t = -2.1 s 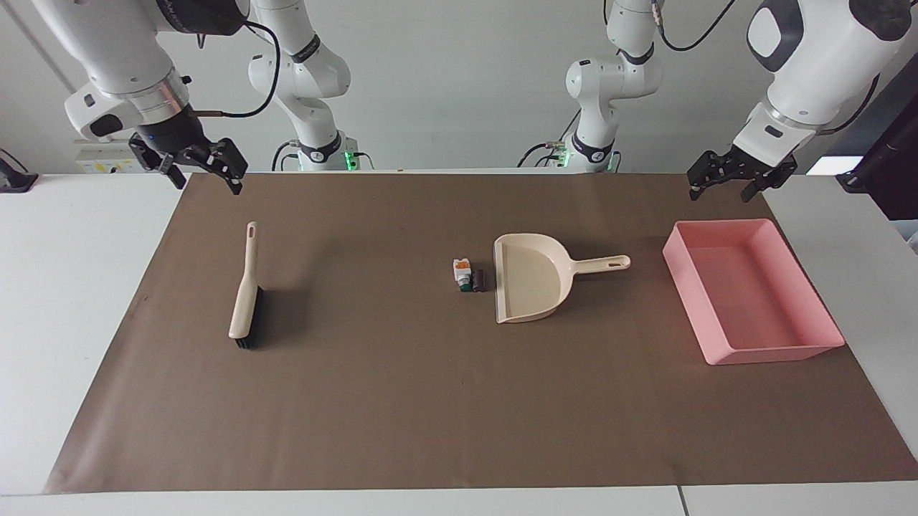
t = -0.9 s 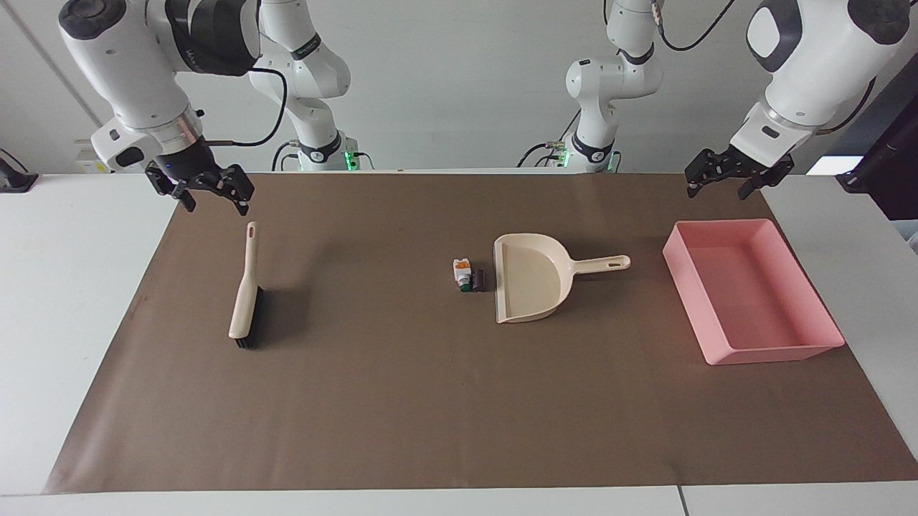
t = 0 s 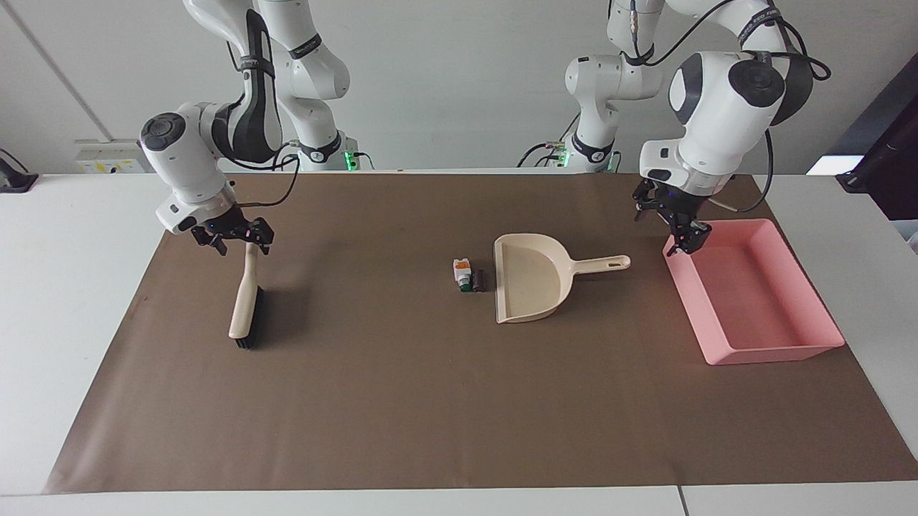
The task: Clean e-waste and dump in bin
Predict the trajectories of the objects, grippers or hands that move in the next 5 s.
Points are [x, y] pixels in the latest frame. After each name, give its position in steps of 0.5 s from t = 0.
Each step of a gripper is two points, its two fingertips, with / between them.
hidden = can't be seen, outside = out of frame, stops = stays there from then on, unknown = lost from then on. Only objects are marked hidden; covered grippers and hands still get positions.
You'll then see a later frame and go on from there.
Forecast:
beige hand brush: [247, 294] [247, 294] [246, 294] [244, 293] [288, 280] [357, 260] [406, 244] [436, 248] [497, 248] [503, 239] [459, 228]
green-capped push button switch: [462, 274] [462, 274] [462, 274] [462, 274] [462, 274] [462, 274] [462, 274] [462, 274] [515, 271] [526, 269] [527, 269]
dark cylindrical capacitor: [479, 280] [479, 280] [479, 280] [479, 280] [479, 280] [479, 280] [479, 280] [479, 280] [527, 288] [545, 288] [537, 284]
robot's left gripper: [643, 220]/[674, 252] [603, 252]/[621, 284] [584, 254]/[598, 284] [579, 257]/[592, 281] [579, 265]/[585, 275] [582, 263]/[588, 273] [587, 259]/[592, 269] [574, 254]/[578, 265] stops
robot's right gripper: [225, 253]/[265, 253] [233, 258]/[271, 257] [248, 260]/[261, 260] [249, 260]/[260, 260] [276, 248]/[287, 248] [361, 226]/[372, 227] [411, 209]/[421, 210] [431, 215]/[440, 216] [487, 216]/[496, 214] [499, 208]/[508, 206] [456, 192]/[466, 191]

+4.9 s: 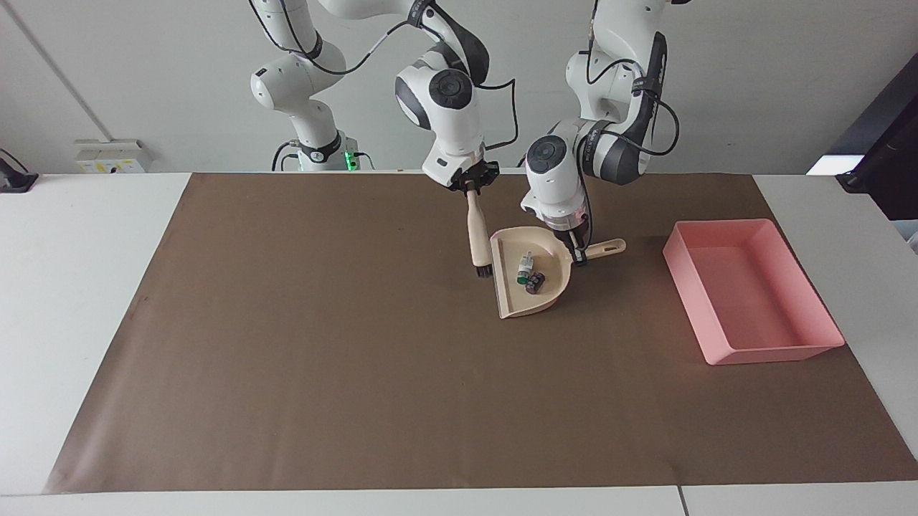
beige hand brush: [478, 228] [388, 227] [280, 257] [237, 279] stops
beige dustpan: [539, 268] [553, 272] [601, 262] [673, 241] [737, 227] [777, 224] [806, 229] [822, 237] [836, 241] [850, 239] [853, 235]
green-capped push button switch: [525, 268] [536, 274] [585, 261] [657, 241] [721, 228] [762, 226] [771, 240] [744, 274] [723, 292] [716, 295] [716, 295]
dark cylindrical capacitor: [535, 282] [546, 288] [613, 286] [686, 270] [748, 257] [787, 254] [787, 264] [735, 287] hidden hidden hidden
robot's left gripper: [579, 254]/[582, 265] [593, 261]/[596, 273] [639, 252]/[645, 264] [716, 234]/[723, 246] [788, 223]/[794, 235] [833, 217]/[837, 230] [881, 214]/[884, 227] [898, 214]/[901, 229] [901, 217]/[905, 232] outside outside
robot's right gripper: [468, 194]/[478, 193] [385, 188]/[396, 188] [278, 211]/[289, 211] [239, 243]/[250, 244] [244, 252]/[255, 252] [240, 250]/[251, 249] [239, 251]/[251, 250] [239, 251]/[251, 251] [228, 251]/[259, 250] [188, 247]/[232, 248] [168, 202]/[217, 210]

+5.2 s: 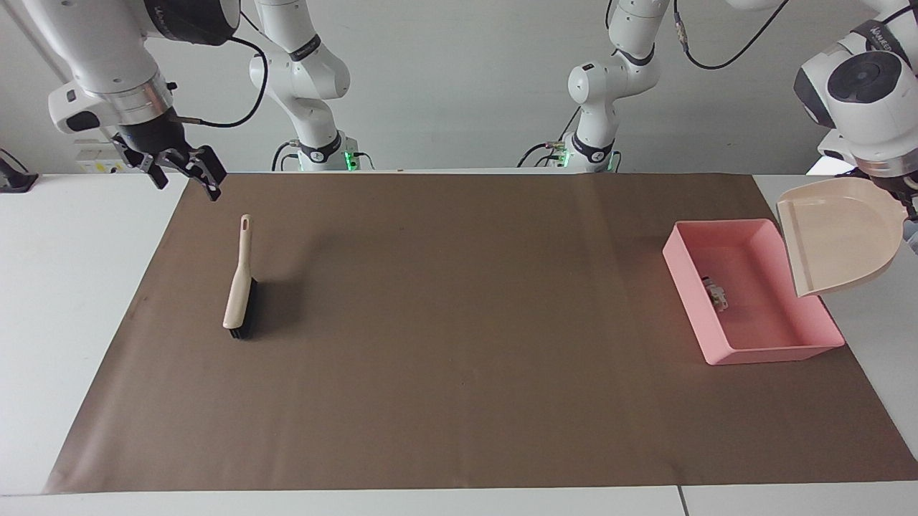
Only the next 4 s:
beige dustpan: [851, 234] [774, 250] [661, 262] [602, 274] [559, 285] stops
robot's left gripper: outside [835, 228]/[841, 241] [706, 250]/[709, 263] [623, 260]/[627, 271] [598, 272]/[601, 284] [595, 276]/[598, 288] [608, 254]/[623, 278] [659, 243]/[697, 263] [690, 232]/[736, 240]
robot's right gripper: [163, 185]/[213, 197] [165, 192]/[214, 203] [180, 190]/[230, 199] [176, 189]/[225, 200] [175, 190]/[224, 200] [182, 189]/[232, 198] stops

